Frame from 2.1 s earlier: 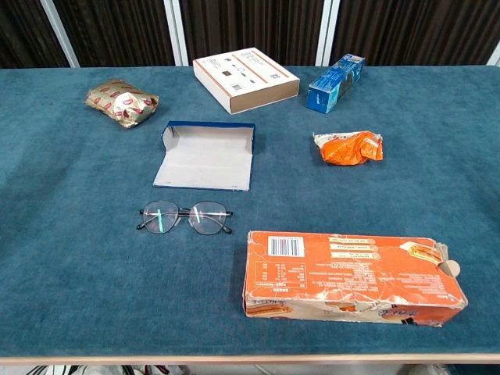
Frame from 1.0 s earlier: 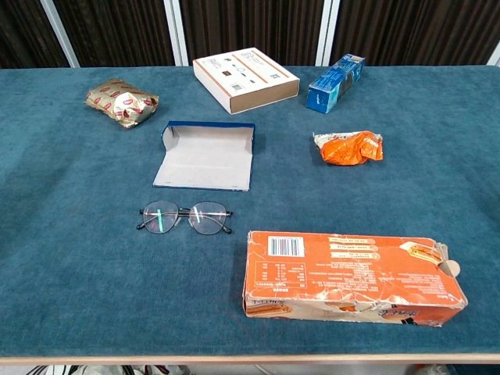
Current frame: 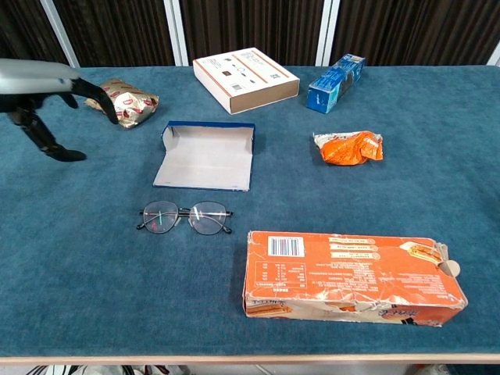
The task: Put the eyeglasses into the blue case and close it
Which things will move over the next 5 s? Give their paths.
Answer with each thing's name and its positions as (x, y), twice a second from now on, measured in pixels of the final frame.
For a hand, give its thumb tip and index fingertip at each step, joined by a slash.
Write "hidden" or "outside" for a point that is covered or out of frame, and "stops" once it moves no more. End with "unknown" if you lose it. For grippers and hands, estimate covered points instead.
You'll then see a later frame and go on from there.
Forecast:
thin-framed eyeglasses: (185, 217) (185, 217) (185, 217) (185, 217) (185, 218) (186, 218) (184, 217) (182, 215) (182, 199) (188, 167) (199, 141)
five-fingered robot hand: (84, 157)/(116, 123) (173, 201)/(191, 182) (188, 212)/(197, 201) (185, 212)/(190, 205) (186, 213)/(188, 208) (188, 213)/(189, 209) (186, 211)/(187, 208) (183, 209)/(185, 206) (179, 193)/(181, 190) (183, 164)/(185, 160) (193, 142)/(196, 137)

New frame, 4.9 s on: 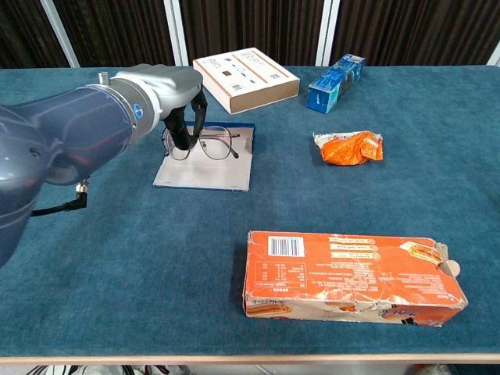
five-fingered robot hand: (193, 143)/(195, 138) (195, 138)/(197, 132) (201, 147)/(204, 140) (203, 148)/(206, 140) (204, 147)/(208, 134) (200, 140)/(210, 116) (184, 135)/(202, 102) (167, 175)/(192, 138) (176, 183)/(198, 146) (186, 178)/(205, 142) (190, 178)/(207, 142)

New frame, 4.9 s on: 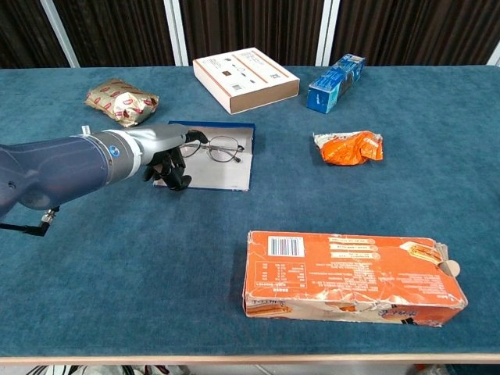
thin-framed eyeglasses: (205, 147) (205, 145) (206, 141) (206, 139) (206, 138) (206, 138) (206, 138) (206, 138) (207, 137) stops
five-fingered robot hand: (191, 179)/(208, 142) (189, 176)/(205, 141) (190, 171)/(204, 136) (196, 169)/(210, 133) (175, 181)/(198, 134) (163, 194)/(192, 135) (181, 196)/(209, 139) (188, 194)/(216, 142) (193, 190)/(219, 144) (194, 189)/(217, 147) (194, 182)/(214, 143)

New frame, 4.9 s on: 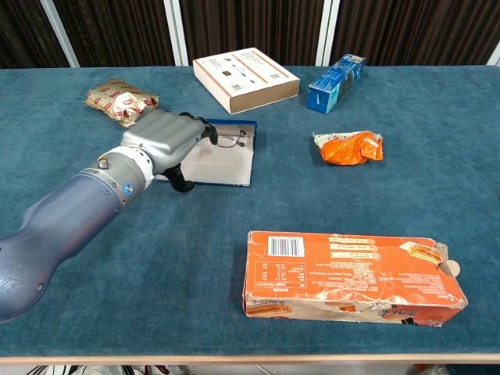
thin-framed eyeglasses: (209, 135) (211, 131) (212, 130) (212, 130) (212, 129) (212, 130) (198, 142) (194, 146) (202, 143) hidden hidden
blue glasses case: (208, 152) (211, 142) (212, 138) (212, 137) (212, 136) (212, 137) (197, 144) (194, 151) (199, 148) (202, 145) (205, 142)
five-fingered robot hand: (194, 185)/(215, 144) (195, 170)/(211, 139) (195, 150)/(208, 124) (197, 150)/(203, 135) (195, 150)/(198, 138) (192, 154)/(195, 144) (162, 150)/(165, 141) (160, 153)/(164, 142) (171, 148)/(176, 137) (179, 138)/(182, 126) (184, 132)/(187, 121)

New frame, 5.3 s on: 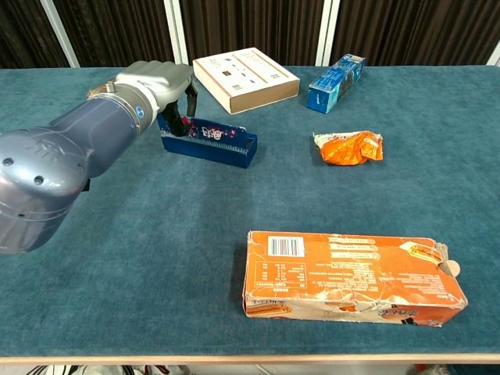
five-fingered robot hand: (187, 129)/(190, 119) (190, 127)/(192, 116) (185, 124)/(195, 87) (189, 134)/(205, 74) (186, 151)/(213, 102) (188, 153)/(217, 116) (187, 154)/(215, 120) (184, 152)/(211, 122) (183, 152)/(212, 113) (157, 131)/(189, 77) outside

